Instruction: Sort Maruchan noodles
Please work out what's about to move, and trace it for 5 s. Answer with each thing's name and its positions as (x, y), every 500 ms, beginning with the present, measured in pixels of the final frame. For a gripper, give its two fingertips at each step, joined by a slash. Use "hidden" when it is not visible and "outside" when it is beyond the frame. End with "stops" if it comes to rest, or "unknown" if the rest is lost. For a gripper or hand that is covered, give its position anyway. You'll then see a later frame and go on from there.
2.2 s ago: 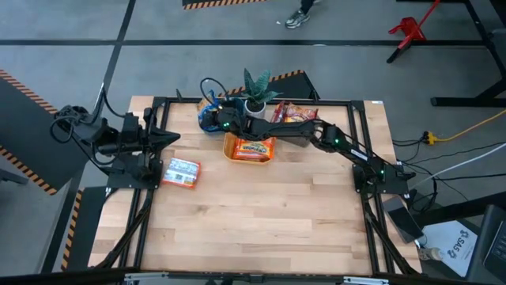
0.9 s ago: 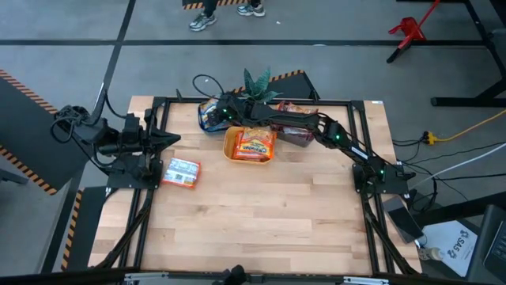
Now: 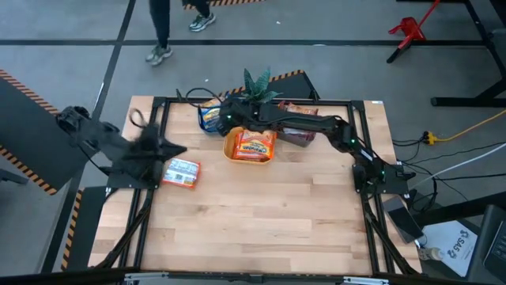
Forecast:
orange noodle packet with white label: (181, 173) (181, 173) (183, 173) (205, 182) (226, 195) (242, 207) (243, 207) (244, 207) (243, 207) (242, 208) (240, 211)
robot's left gripper: (187, 149)/(187, 149) (197, 168)/(197, 168) (192, 172)/(192, 172) (211, 184)/(211, 184) (240, 199)/(240, 199) (239, 203)/(239, 203) (224, 201)/(224, 201) (226, 206)/(226, 206) stops
robot's right gripper: (223, 115)/(233, 107) (244, 122)/(254, 110) (260, 150)/(270, 136) (270, 198)/(279, 183) (273, 213)/(283, 199) (274, 210)/(284, 199) (269, 212)/(279, 202) (266, 208)/(276, 200) (258, 199)/(268, 193) (253, 200)/(262, 195) (245, 209)/(253, 205)

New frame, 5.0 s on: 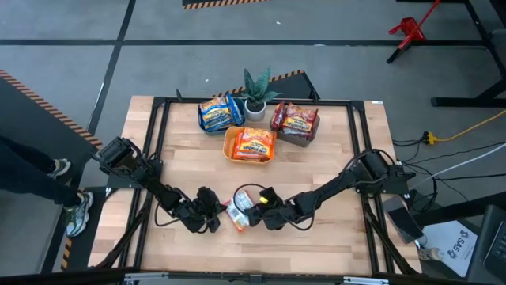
orange noodle packet with white label: (240, 211) (239, 214) (237, 213) (229, 195) (230, 162) (238, 130) (235, 129) (236, 128) (235, 127) (233, 126) (230, 126)
robot's left gripper: (225, 208)/(225, 208) (226, 207)/(226, 207) (221, 201)/(221, 201) (213, 186)/(213, 186) (199, 171)/(199, 171) stops
robot's right gripper: (245, 209)/(253, 205) (239, 213)/(245, 210) (239, 211)/(242, 209) (229, 198)/(232, 195) (226, 173)/(230, 169) (238, 134)/(244, 132) (232, 135)/(237, 133) (233, 133)/(238, 131) (234, 130)/(239, 127) (234, 128)/(239, 126) (229, 130)/(235, 126)

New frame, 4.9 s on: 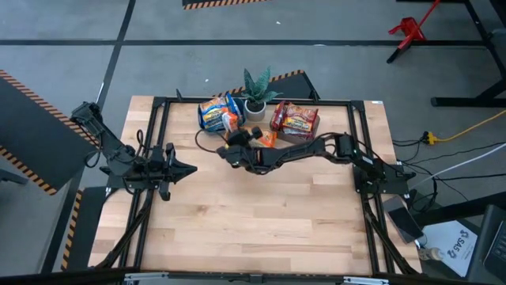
orange noodle packet with white label: (231, 125) (229, 128) (227, 130) (227, 135) (227, 138) (227, 139) (226, 139) (227, 140) (230, 140) stops
robot's left gripper: (197, 169)/(197, 169) (197, 171)/(197, 171) (199, 170)/(199, 170) (203, 166)/(203, 166) (200, 159)/(200, 159) (207, 155)/(207, 155) (209, 144)/(209, 144) (218, 142)/(218, 142) (226, 136)/(226, 136) (226, 132)/(226, 132) (231, 131)/(231, 131)
robot's right gripper: (230, 129)/(235, 126) (224, 134)/(236, 126) (224, 137)/(234, 129) (218, 141)/(226, 131) (226, 147)/(232, 138) (242, 131)/(247, 125) (246, 144)/(251, 137) (246, 147)/(252, 140) (256, 149)/(261, 142) (257, 159)/(262, 154) (258, 143)/(263, 139)

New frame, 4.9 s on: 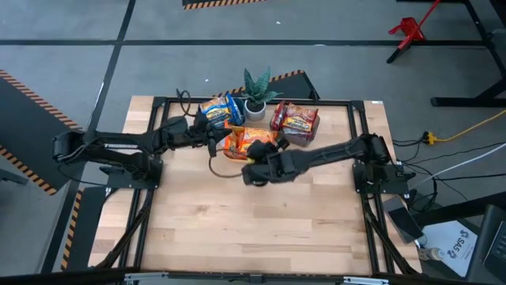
robot's left gripper: (233, 131)/(233, 131) (225, 135)/(225, 135) (226, 134)/(226, 134) (223, 134)/(223, 134) (186, 160)/(186, 160) (199, 165)/(199, 165) (193, 169)/(193, 169) (191, 170)/(191, 170) (195, 170)/(195, 170) (197, 175)/(197, 175) (190, 186)/(190, 186)
robot's right gripper: (254, 149)/(259, 145) (272, 141)/(272, 141) (265, 143)/(266, 142) (281, 124)/(282, 123) (329, 122)/(329, 121) (328, 138)/(328, 138) (328, 140)/(328, 140) (327, 145)/(327, 144) (331, 143)/(331, 143) (319, 165)/(319, 165) (319, 172)/(319, 171)

